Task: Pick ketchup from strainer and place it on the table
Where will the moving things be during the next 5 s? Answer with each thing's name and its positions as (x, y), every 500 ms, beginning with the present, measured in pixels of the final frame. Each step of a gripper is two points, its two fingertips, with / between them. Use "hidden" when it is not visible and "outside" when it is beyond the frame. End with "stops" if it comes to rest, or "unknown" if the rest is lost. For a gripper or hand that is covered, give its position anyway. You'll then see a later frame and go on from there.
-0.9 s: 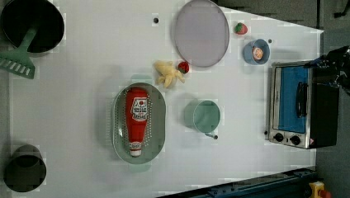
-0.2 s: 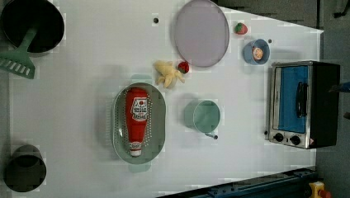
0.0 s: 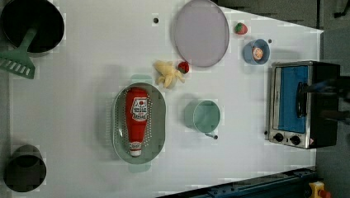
red ketchup bottle: (137, 119) (137, 119) (137, 119) (137, 119) (137, 119) (137, 119) (137, 119) (146, 123) (167, 110) (218, 81) (262, 65)
black robot gripper: (304, 89)/(320, 114) (227, 112)/(238, 116) (174, 126)/(183, 128) (143, 135)/(155, 137) (130, 133)/(144, 134) (126, 127)/(142, 128) (127, 118)/(144, 119) (136, 121)/(153, 122) (157, 105)/(174, 106) (208, 76)/(226, 76) (254, 60)/(269, 59)

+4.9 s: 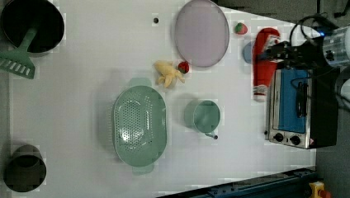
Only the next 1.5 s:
red ketchup bottle: (265, 62) (252, 74) (240, 86) (229, 97)
black robot gripper: (257, 57)/(272, 56) (245, 69)/(260, 69) (233, 82)/(247, 81) (223, 92)/(236, 92)

